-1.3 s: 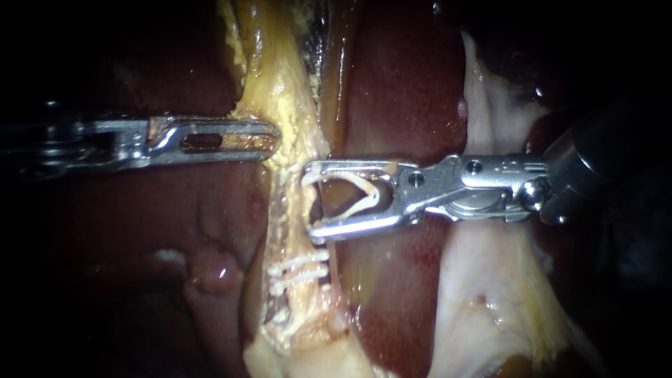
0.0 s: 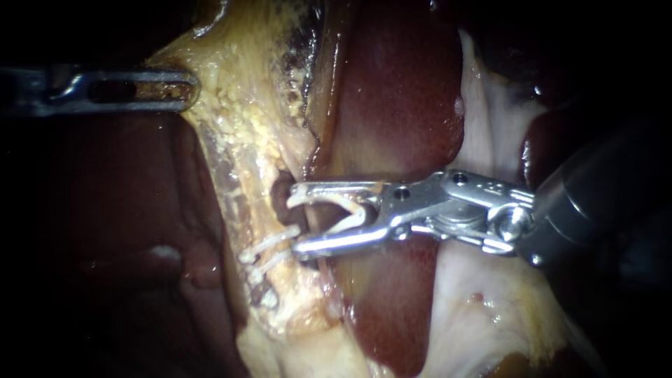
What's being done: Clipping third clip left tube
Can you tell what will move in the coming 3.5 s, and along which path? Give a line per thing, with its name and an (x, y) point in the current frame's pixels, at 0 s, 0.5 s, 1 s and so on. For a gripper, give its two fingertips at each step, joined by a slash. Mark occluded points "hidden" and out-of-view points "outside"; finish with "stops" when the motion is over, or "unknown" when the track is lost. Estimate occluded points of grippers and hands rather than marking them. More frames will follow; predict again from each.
white surgical clip: (327, 216) (310, 217) (295, 222) (283, 233) (287, 236) (256, 247) (234, 254) (224, 231)
right gripper: (290, 190)/(295, 250) (279, 194)/(279, 249) (271, 201)/(264, 252) (267, 213)/(251, 265) (269, 217)/(257, 269) (225, 233)/(230, 277) (198, 243)/(210, 279) (190, 223)/(198, 248)

